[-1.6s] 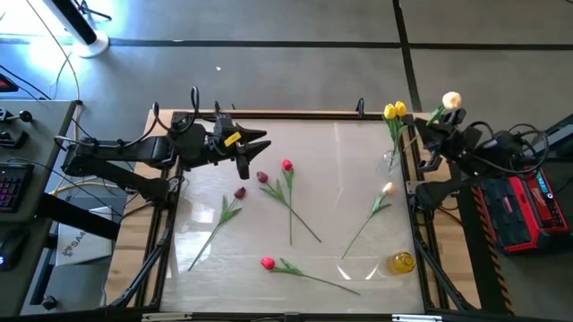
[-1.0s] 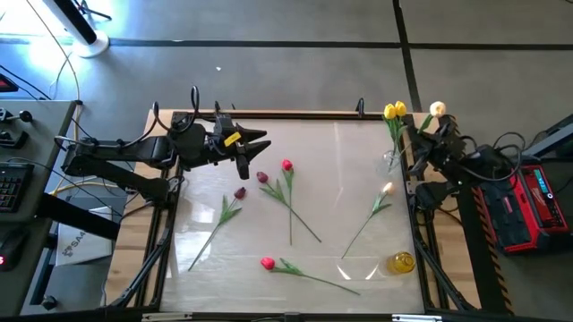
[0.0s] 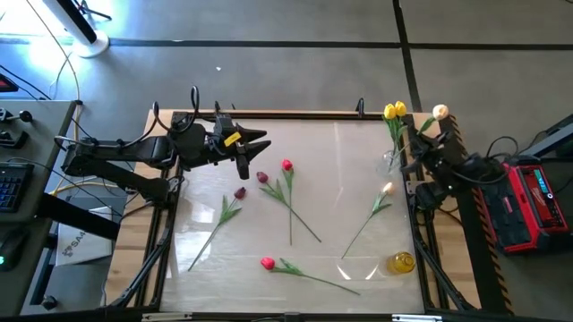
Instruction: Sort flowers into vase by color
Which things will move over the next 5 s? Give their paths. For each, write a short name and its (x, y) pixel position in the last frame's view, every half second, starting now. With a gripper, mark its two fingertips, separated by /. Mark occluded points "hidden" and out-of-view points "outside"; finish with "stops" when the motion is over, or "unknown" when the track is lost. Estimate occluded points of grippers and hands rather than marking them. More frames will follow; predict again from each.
peach tulip: (418, 134) (417, 134) (416, 134) (412, 134) (408, 134) stops
robot's right gripper: (409, 127)/(409, 127) (412, 126)/(412, 126) (411, 124)/(411, 124) (411, 122)/(411, 122) (403, 128)/(403, 128) (405, 130)/(405, 130) (404, 131)/(408, 131) (414, 125)/(420, 126) (420, 120)/(426, 121) (420, 118)/(425, 118) (413, 118)/(419, 118)

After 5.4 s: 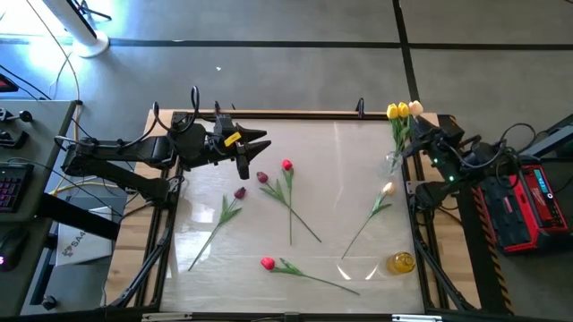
robot's left gripper: (267, 134)/(271, 141) (267, 134)/(271, 141) (267, 134)/(271, 141) (267, 134)/(271, 141) (267, 134)/(271, 141) (267, 134)/(271, 141) (268, 137)/(272, 145) (296, 162)/(298, 170) (319, 183)/(322, 189) (348, 196)/(351, 203) (366, 209)/(368, 217)
robot's right gripper: (410, 118)/(416, 116) (403, 121)/(408, 117) (391, 139)/(393, 133) (387, 165)/(384, 158) (364, 148)/(364, 143) (353, 152)/(353, 149) (349, 158)/(347, 158) (351, 166)/(353, 164) (358, 177)/(363, 175) (365, 188)/(369, 186) (372, 193)/(377, 191)

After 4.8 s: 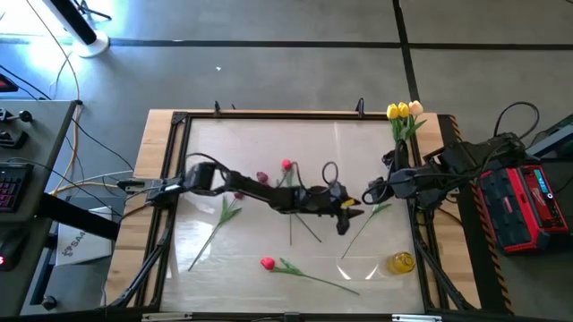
robot's left gripper: (361, 205)/(364, 212) (370, 206)/(373, 214) (373, 208)/(376, 217) (370, 212)/(373, 220) (366, 220)/(369, 227) (365, 224)/(365, 224) (368, 217)/(368, 218) (367, 211)/(372, 219) (363, 217)/(366, 223) (354, 219)/(356, 221) (356, 221)/(356, 221)
robot's right gripper: (368, 191)/(373, 190) (378, 192)/(384, 190) (381, 191)/(386, 188) (377, 192)/(382, 189) (376, 190)/(381, 188) (376, 189)/(381, 186) (380, 187)/(385, 184) (381, 186)/(387, 183) (376, 182)/(381, 179) stops

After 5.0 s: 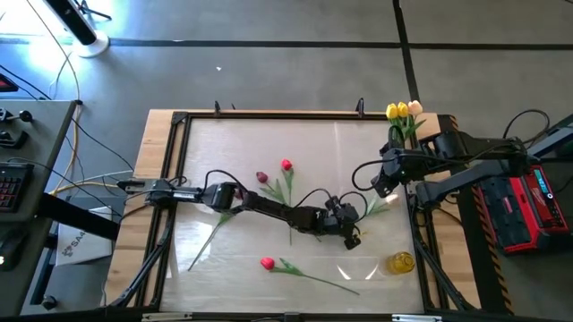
peach tulip: (363, 216) (356, 207) (354, 175) (342, 141) (342, 112) (355, 102) (311, 100) (289, 105) (286, 107) (289, 109) (297, 111)
robot's left gripper: (356, 221)/(356, 221) (353, 209)/(353, 209) (346, 176)/(346, 176) (327, 142)/(327, 142) (330, 115)/(330, 115) (343, 117)/(343, 117) (304, 119)/(304, 119) (286, 130)/(286, 130) (285, 130)/(285, 130) (288, 132)/(288, 132) (292, 130)/(292, 130)
robot's right gripper: (377, 181)/(381, 178) (372, 168)/(376, 165) (388, 135)/(391, 133) (383, 127)/(387, 123) (386, 128)/(388, 123) (397, 141)/(397, 136) (376, 131)/(379, 125) (320, 136)/(325, 121) (294, 131)/(298, 115) (280, 129)/(284, 115) (282, 121)/(282, 120)

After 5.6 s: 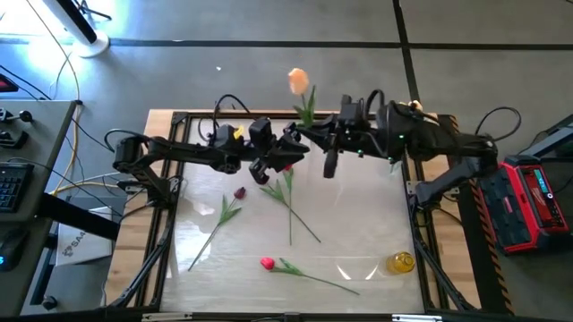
peach tulip: (308, 114) (333, 120) (349, 136) (362, 146) (378, 140) (394, 136) (401, 132) (407, 129) (413, 126) stops
robot's left gripper: (309, 151)/(305, 157) (309, 150)/(307, 156) (287, 156)/(288, 162) stops
robot's right gripper: (298, 127)/(298, 127) (331, 129)/(331, 129) (340, 150)/(340, 150) (354, 157)/(354, 157) (363, 152)/(363, 152) (380, 146)/(380, 146) (392, 135)/(392, 135) (403, 128)/(403, 128) (406, 125)/(406, 125) (408, 124)/(408, 124) (409, 121)/(409, 121)

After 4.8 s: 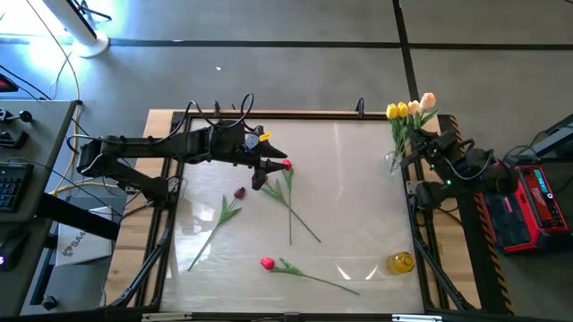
peach tulip: (415, 127) (410, 128) (408, 129) (407, 131) stops
robot's right gripper: (408, 123)/(408, 123) (400, 125)/(400, 125) (401, 127)/(401, 126) (397, 130)/(401, 128) (403, 127)/(408, 125) (408, 122)/(412, 121) (422, 113)/(425, 112) (417, 116)/(419, 115) (407, 124)/(408, 123) (399, 138)/(399, 135) (398, 131)/(398, 128)

